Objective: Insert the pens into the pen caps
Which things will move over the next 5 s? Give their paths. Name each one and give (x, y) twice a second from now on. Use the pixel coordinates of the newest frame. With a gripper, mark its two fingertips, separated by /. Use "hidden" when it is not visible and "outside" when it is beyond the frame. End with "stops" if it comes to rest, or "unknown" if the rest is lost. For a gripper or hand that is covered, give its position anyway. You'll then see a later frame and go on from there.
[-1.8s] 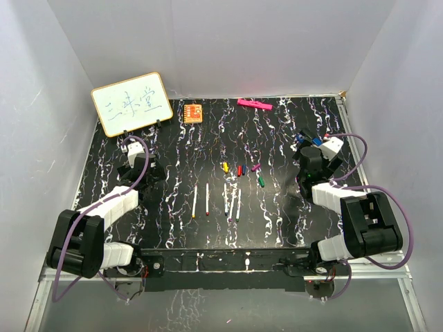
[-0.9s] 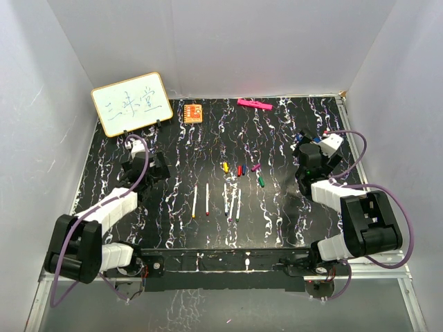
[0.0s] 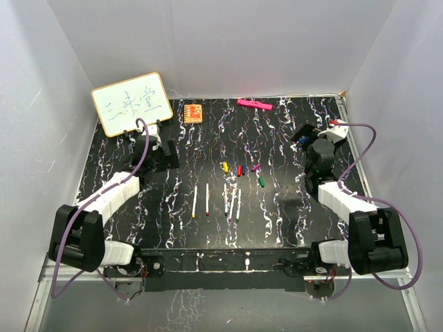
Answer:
white pen with yellow end: (195, 201) (195, 201) (195, 201) (195, 201) (195, 201) (194, 201) (192, 201) (192, 201) (191, 201) (187, 195) (185, 190)
robot's left gripper: (155, 162)/(178, 159) (170, 171)/(192, 169) (184, 187)/(205, 189) (185, 192)/(201, 193) (185, 197)/(199, 198) (187, 198)/(198, 200) (188, 201)/(194, 202) (190, 201)/(194, 202) (191, 202)/(192, 202) (185, 192)/(187, 192) (185, 187)/(186, 187)
robot's right gripper: (301, 125)/(324, 136) (301, 127)/(324, 137) (300, 127)/(323, 138) (299, 128)/(322, 138) (299, 128)/(321, 138) (298, 128)/(321, 138) (298, 128)/(321, 138) (298, 128)/(321, 138) (290, 127)/(313, 136) (257, 141)/(273, 141) (229, 153)/(239, 151)

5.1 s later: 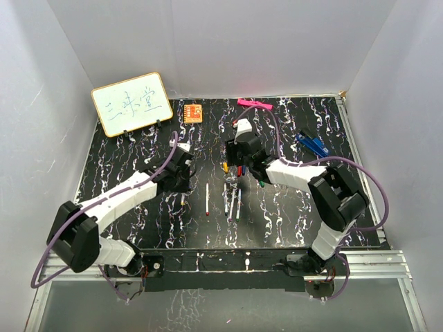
white pen with yellow end: (184, 188) (184, 189) (185, 189) (185, 189) (185, 189) (197, 184) (214, 174) (222, 166) (225, 165) stops
yellow pen cap: (225, 167) hidden hidden hidden hidden hidden (225, 136) (226, 134) (225, 132) (224, 134) (224, 136)
robot's left gripper: (184, 187)/(185, 187) (183, 189)/(185, 189) (184, 188)/(186, 188) (184, 188)/(185, 188) (183, 188)/(185, 188) (193, 183)/(195, 183) (212, 174)/(214, 174) (222, 167)/(223, 167) (226, 165)/(227, 166) stops
robot's right gripper: (227, 155)/(237, 153) (223, 164)/(233, 161) (220, 168)/(230, 165) (221, 167)/(227, 164) (223, 165)/(225, 164) (228, 153)/(230, 153) (227, 133)/(229, 133) (226, 131)/(227, 130) (226, 128)/(227, 128) (224, 129)/(226, 129) (224, 132)/(225, 132)

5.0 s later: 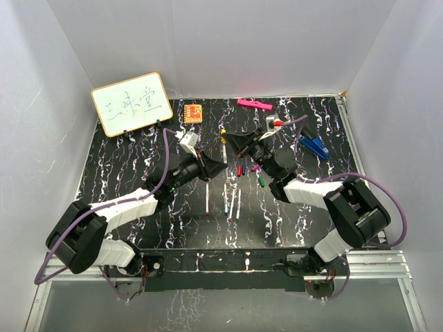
white pen with yellow end: (226, 163) (226, 163) (226, 163) (224, 161) (222, 161) (217, 161) (214, 159) (208, 158) (199, 160) (190, 159) (186, 160)
yellow pen cap: (224, 136) (223, 137) (222, 139) (221, 140) (218, 143) (215, 143) (212, 142) (206, 141) (199, 144) (190, 143) (187, 145)
robot's left gripper: (226, 164)/(227, 165) (226, 164)/(227, 165) (226, 164)/(227, 164) (225, 161)/(226, 161) (221, 160)/(223, 160) (217, 158)/(218, 159) (213, 157)/(214, 158) (209, 157)/(210, 157) (200, 163)/(201, 163) (189, 158)/(191, 158) (184, 162)/(185, 162)
robot's right gripper: (224, 132)/(225, 132) (223, 133)/(225, 132) (221, 135)/(223, 134) (220, 137)/(221, 136) (218, 141)/(219, 140) (214, 141)/(216, 140) (212, 141)/(214, 140) (203, 131)/(208, 128) (216, 104)/(240, 97) (251, 97)/(270, 100) (249, 104)/(271, 105)

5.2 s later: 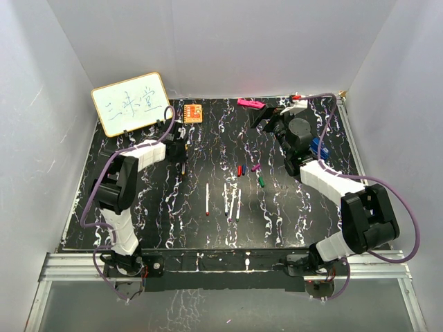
white pen with red end: (207, 199) (207, 199) (207, 199) (207, 199) (207, 199) (207, 199) (205, 199) (204, 199) (200, 195) (194, 186) (195, 181)
robot's left gripper: (183, 161)/(185, 160) (178, 160)/(189, 159) (179, 156)/(192, 155) (196, 186)/(208, 187) (199, 198)/(212, 199) (199, 200)/(210, 202) (200, 201)/(207, 202) (201, 203)/(203, 204) (195, 205)/(196, 205) (193, 187)/(194, 187) (194, 183)/(196, 183)
robot's right gripper: (249, 108)/(271, 108) (248, 108)/(269, 109) (252, 111)/(271, 112) (251, 123)/(268, 125) (250, 124)/(266, 125) (250, 124)/(265, 125) (250, 124)/(265, 125) (250, 125)/(264, 126) (235, 143)/(249, 142) (233, 156)/(243, 155) (231, 164)/(240, 163)

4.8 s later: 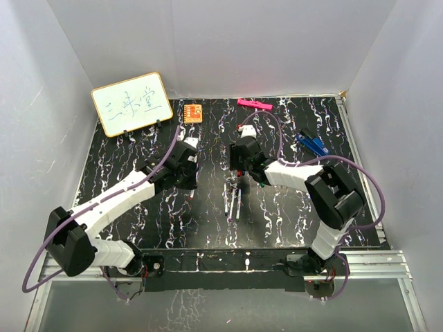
white pen with red end: (195, 181) (195, 182) (195, 181) (195, 181) (195, 180) (195, 179) (195, 180) (195, 180) (196, 179) (200, 176) (211, 173)
red pen cap: (239, 171) (239, 171) hidden hidden hidden hidden hidden hidden hidden (238, 161) hidden
robot's left gripper: (194, 184)/(195, 184) (194, 184)/(196, 184) (194, 183)/(196, 184) (193, 183)/(195, 183) (193, 181)/(194, 181) (195, 182)/(196, 182) (195, 182)/(196, 183) (195, 183)/(196, 183) (194, 182)/(195, 182) (198, 180)/(200, 181) (211, 175)/(213, 176)
robot's right gripper: (231, 161)/(240, 160) (233, 167)/(243, 166) (233, 168)/(243, 167) (236, 173)/(241, 173) (238, 171)/(239, 171) (235, 160)/(237, 160) (235, 163)/(237, 163) (232, 161)/(238, 161) (233, 162)/(236, 161) (238, 151)/(240, 151) (234, 127)/(236, 128)

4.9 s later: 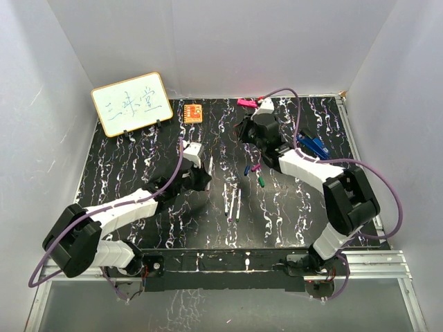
white pen with red end: (210, 174) (223, 167) (229, 162) stops
robot's left gripper: (210, 176)/(211, 177) (224, 170)/(225, 170) (231, 165)/(232, 165) (231, 166)/(232, 167) (230, 168)/(231, 169) (230, 168)/(231, 168) (230, 167)/(231, 167) (230, 166)/(231, 167) (230, 166)/(231, 166) stops
robot's right gripper: (235, 128)/(238, 128) (227, 129)/(230, 128) (226, 128)/(228, 127) (227, 125)/(229, 124) (226, 129)/(227, 129) (225, 131)/(226, 130) (225, 131)/(227, 130) (225, 132)/(227, 131) (225, 134)/(227, 134) stops

